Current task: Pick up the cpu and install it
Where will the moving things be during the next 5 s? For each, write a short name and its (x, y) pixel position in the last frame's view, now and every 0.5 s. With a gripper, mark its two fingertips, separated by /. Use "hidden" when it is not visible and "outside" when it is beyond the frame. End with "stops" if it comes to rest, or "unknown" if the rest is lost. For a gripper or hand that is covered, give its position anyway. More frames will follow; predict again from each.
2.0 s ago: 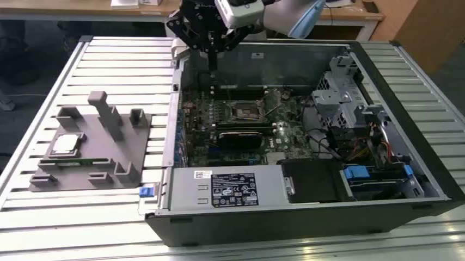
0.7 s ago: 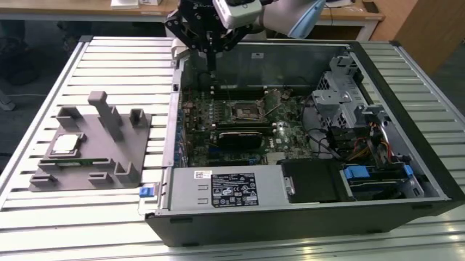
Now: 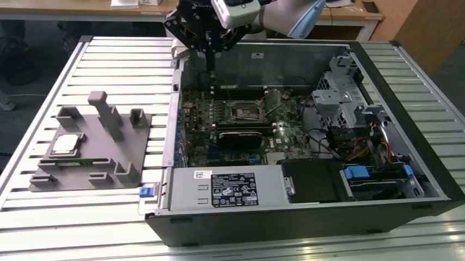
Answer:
gripper: (212, 78)/(211, 78) (211, 78)/(211, 78) (210, 78)/(210, 78) (209, 78)/(209, 78) (208, 78)/(208, 78) (207, 78)/(207, 78) (206, 78)/(206, 78) (205, 78)/(205, 78) stops

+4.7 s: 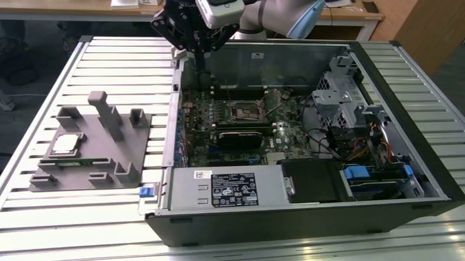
gripper: (202, 78)/(202, 78) (201, 78)/(201, 78) (199, 78)/(199, 78) (198, 78)/(198, 78) (196, 78)/(196, 78) (194, 78)/(194, 78) (193, 78)/(192, 78) (191, 78)/(190, 78) (189, 78)/(189, 78) (187, 78)/(187, 78) (185, 78)/(184, 78)

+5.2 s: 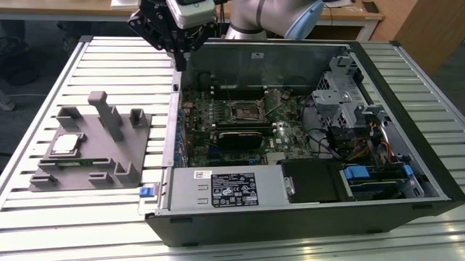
gripper: (184, 78)/(184, 78) (182, 78)/(182, 78) (180, 79)/(180, 79) (178, 79)/(178, 79) (175, 79)/(175, 79) (172, 79)/(172, 79) (170, 79)/(170, 79) (168, 79)/(167, 79) (165, 79)/(165, 79) (163, 79)/(163, 79) (160, 79)/(160, 79)

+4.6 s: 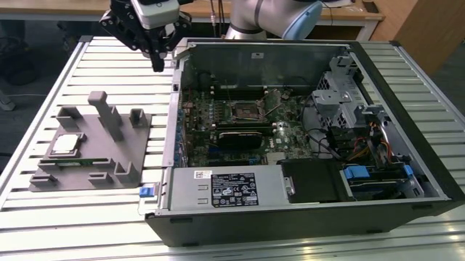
gripper: (163, 79)/(162, 79) (159, 79)/(159, 79) (156, 79)/(156, 79) (154, 80)/(153, 80) (151, 80)/(151, 80) (148, 80)/(148, 80) (146, 80)/(146, 80) (143, 80)/(143, 80) (141, 80)/(141, 80) (139, 80)/(139, 80) (137, 80)/(136, 80)

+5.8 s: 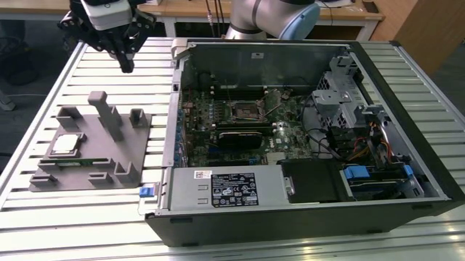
gripper: (134, 81)/(133, 81) (131, 81)/(131, 81) (129, 81)/(129, 81) (127, 81)/(127, 81) (125, 81)/(125, 81) (123, 81)/(123, 81) (121, 81)/(120, 81) (118, 82)/(118, 82) (116, 82)/(115, 82) (113, 82)/(113, 82) (111, 82)/(110, 82)

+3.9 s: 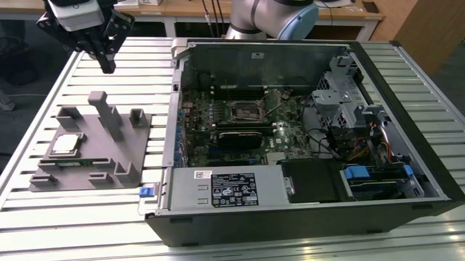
gripper: (116, 82)/(116, 82) (114, 82)/(113, 82) (111, 82)/(111, 82) (108, 82)/(108, 82) (106, 82)/(106, 82) (103, 82)/(103, 82) (101, 83)/(101, 83) (98, 83)/(98, 83) (96, 83)/(95, 83) (93, 83)/(93, 83) (90, 83)/(90, 83)

